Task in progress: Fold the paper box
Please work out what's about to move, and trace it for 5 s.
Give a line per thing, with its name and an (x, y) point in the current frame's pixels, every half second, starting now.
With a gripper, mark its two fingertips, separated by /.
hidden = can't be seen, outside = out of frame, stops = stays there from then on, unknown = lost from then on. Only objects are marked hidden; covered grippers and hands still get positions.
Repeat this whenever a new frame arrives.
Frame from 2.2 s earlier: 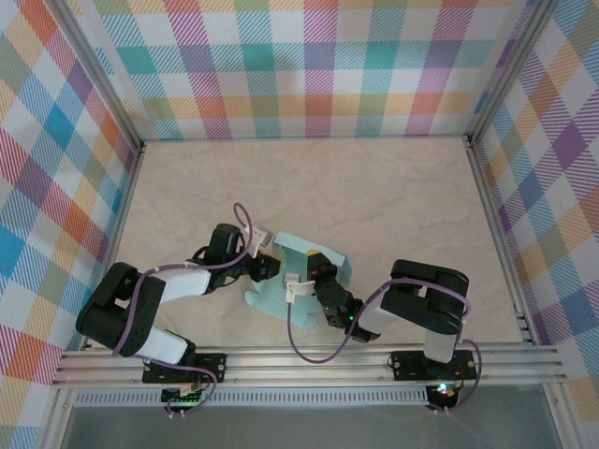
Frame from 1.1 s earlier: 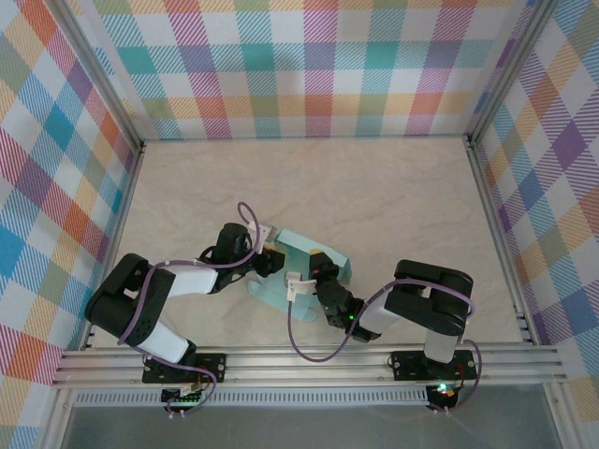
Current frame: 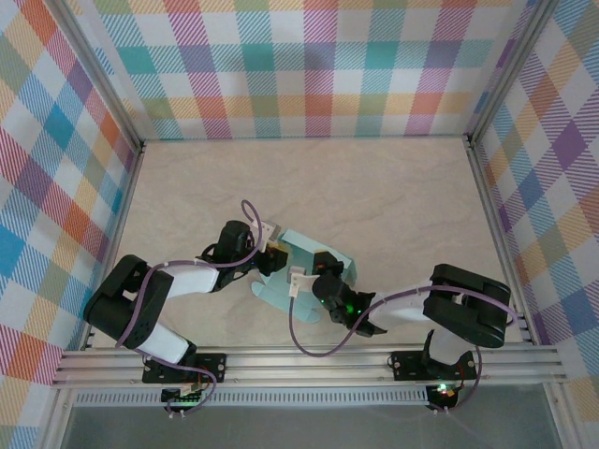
light blue paper box: (304, 274) (306, 274) (308, 274) (309, 275) (313, 277) (322, 279) (324, 276) (325, 273) (327, 269) stops
robot's left gripper: (284, 251)/(289, 255) (287, 251)/(294, 256) (289, 250)/(294, 256) (280, 242)/(287, 250) (285, 234)/(289, 243) (285, 243)/(290, 250) (295, 243)/(298, 250) (303, 248)/(305, 253) (306, 243)/(309, 248) (309, 239)/(313, 244) (314, 237)/(317, 240)
robot's right gripper: (318, 253)/(318, 252) (319, 251)/(319, 251) (323, 251)/(323, 251) (324, 250)/(324, 250) (331, 251)/(331, 250) (340, 248)/(340, 248) stops

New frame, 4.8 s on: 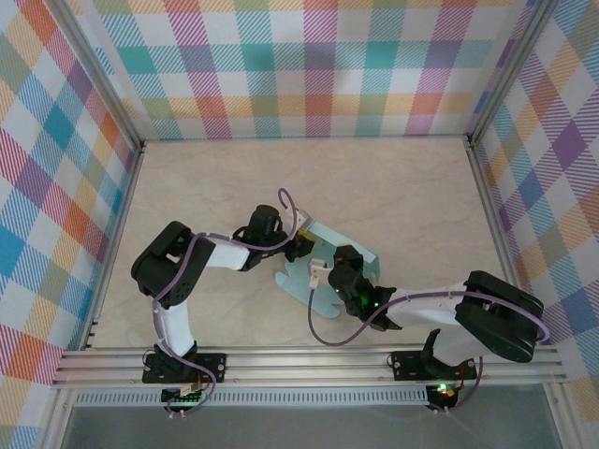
light blue paper box: (328, 268) (328, 265) (329, 263) (329, 264) (330, 263) (334, 260) (335, 241) (320, 234) (299, 248) (294, 265) (298, 261)
robot's left gripper: (312, 238)/(316, 242) (317, 235)/(320, 237) (322, 235)/(322, 235) (321, 234)/(322, 234) (322, 235)/(323, 235) (323, 233)/(323, 234) (319, 222)/(320, 222) (291, 201)/(292, 201) (258, 241)/(259, 241) (258, 257)/(262, 257) (256, 247)/(271, 248)
robot's right gripper: (342, 246)/(342, 246) (344, 246)/(344, 246) (345, 245)/(345, 245) (344, 246)/(344, 246) (341, 250)/(342, 243) (333, 256)/(350, 229) (346, 214)/(376, 201) (363, 195)/(392, 192) (364, 197)/(392, 196) (368, 198)/(397, 196) (370, 198)/(398, 196)

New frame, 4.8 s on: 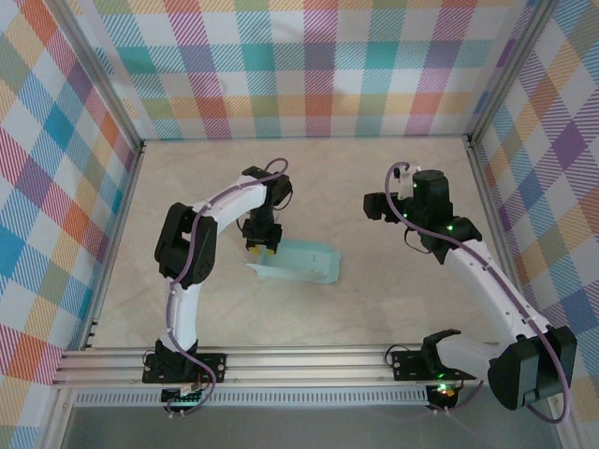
light blue paper box: (298, 261) (298, 261) (301, 259) (308, 254) (315, 250) (331, 234) (341, 223) (346, 219) (347, 217) (345, 212) (340, 207)
robot's left gripper: (257, 253)/(267, 254) (238, 223)/(273, 223) (185, 274)/(215, 252) (213, 307)/(231, 285) (254, 281)/(270, 266) (287, 233)/(304, 223) (318, 213)/(335, 204) (275, 234)/(294, 223) (269, 242)/(288, 232) (269, 243)/(289, 233) (265, 250)/(287, 239)
robot's right gripper: (369, 198)/(398, 196) (362, 203)/(389, 201) (329, 215)/(351, 206) (323, 211)/(345, 202) (324, 214)/(346, 205) (351, 208)/(377, 201) (362, 215)/(386, 201) (366, 203)/(375, 194) (365, 203)/(371, 196) (367, 205)/(368, 203) (371, 204)/(372, 204)

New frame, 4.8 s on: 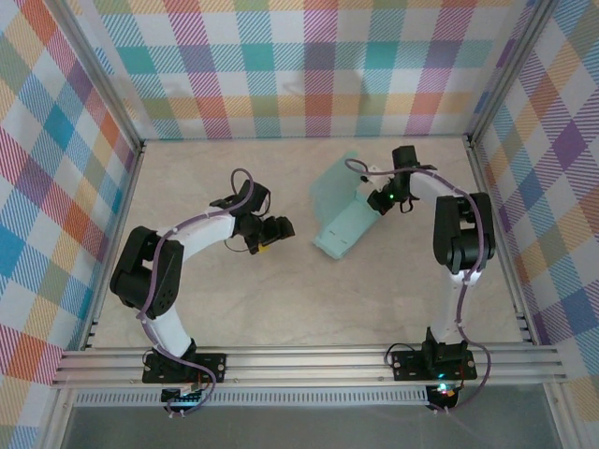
light blue paper box: (343, 207) (335, 208) (331, 210) (331, 211) (331, 212) (331, 214) (330, 215) (330, 207) (329, 199) stops
robot's left gripper: (269, 246)/(290, 236) (259, 249)/(281, 236) (255, 244)/(276, 231) (276, 249)/(288, 236) (293, 249)/(300, 238) (301, 246)/(307, 239) (307, 248)/(318, 241) (287, 219)/(312, 222) (301, 227)/(315, 243) (307, 228)/(319, 243) (312, 232)/(316, 238)
robot's right gripper: (371, 203)/(371, 203) (368, 206)/(368, 206) (358, 232)/(358, 232) (359, 236)/(359, 236) (357, 237)/(357, 237) (355, 237)/(355, 237) (353, 239)/(353, 239) (352, 237)/(352, 237) (350, 229)/(350, 229) stops

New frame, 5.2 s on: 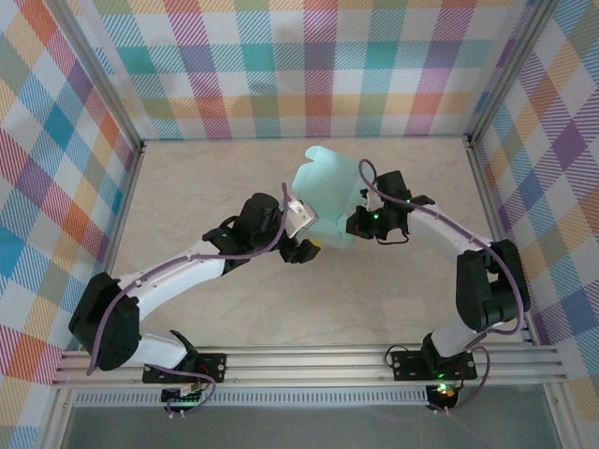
light blue paper box: (328, 197) (324, 201) (322, 200) (320, 203) (319, 207) (320, 206) (319, 210) (319, 216) (321, 214) (324, 204) (328, 184)
robot's left gripper: (307, 225)/(319, 244) (251, 184)/(272, 182) (278, 194)/(280, 194) (293, 204)/(295, 203) (284, 212)/(287, 211) (284, 213)/(291, 211) (284, 219)/(294, 212) (293, 227)/(306, 223) (306, 230)/(318, 227) (278, 215)/(296, 215) (246, 240)/(269, 225)
robot's right gripper: (346, 231)/(347, 231) (351, 230)/(351, 230) (350, 228)/(350, 228) (349, 228)/(349, 228) (350, 226)/(350, 226) (351, 225)/(351, 225) (350, 228)/(350, 228) (349, 229)/(349, 229) (352, 229)/(353, 229) (350, 223)/(350, 223) (349, 212)/(349, 212)

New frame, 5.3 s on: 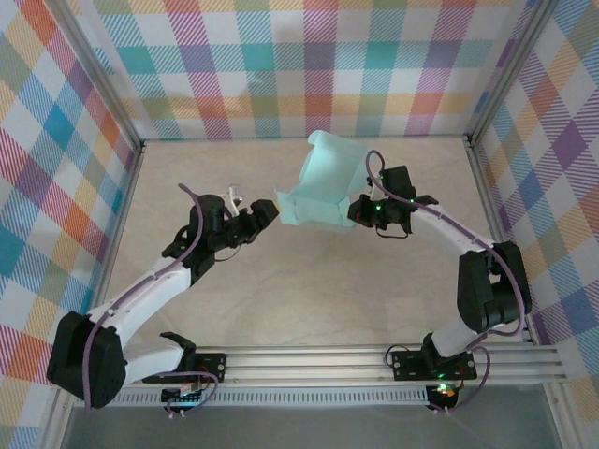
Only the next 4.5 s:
light blue paper box: (328, 182) (331, 182) (328, 186) (323, 193) (314, 202) (308, 210) (311, 206) (314, 191) (318, 176) (326, 179)
robot's left gripper: (267, 220)/(278, 208) (283, 208)/(290, 198) (291, 204)/(296, 197) (272, 198)/(295, 193) (282, 189)/(297, 187) (275, 202)/(287, 193) (269, 199)/(285, 186) (237, 205)/(259, 191) (271, 205)/(279, 195) (295, 201)/(300, 195)
robot's right gripper: (348, 215)/(348, 215) (346, 216)/(347, 216) (348, 216)/(348, 216) (350, 222)/(350, 222) (345, 220)/(345, 220) (349, 219)/(349, 218) (351, 215)/(351, 215) (350, 199)/(350, 199) (347, 207)/(347, 207) (349, 210)/(349, 210)

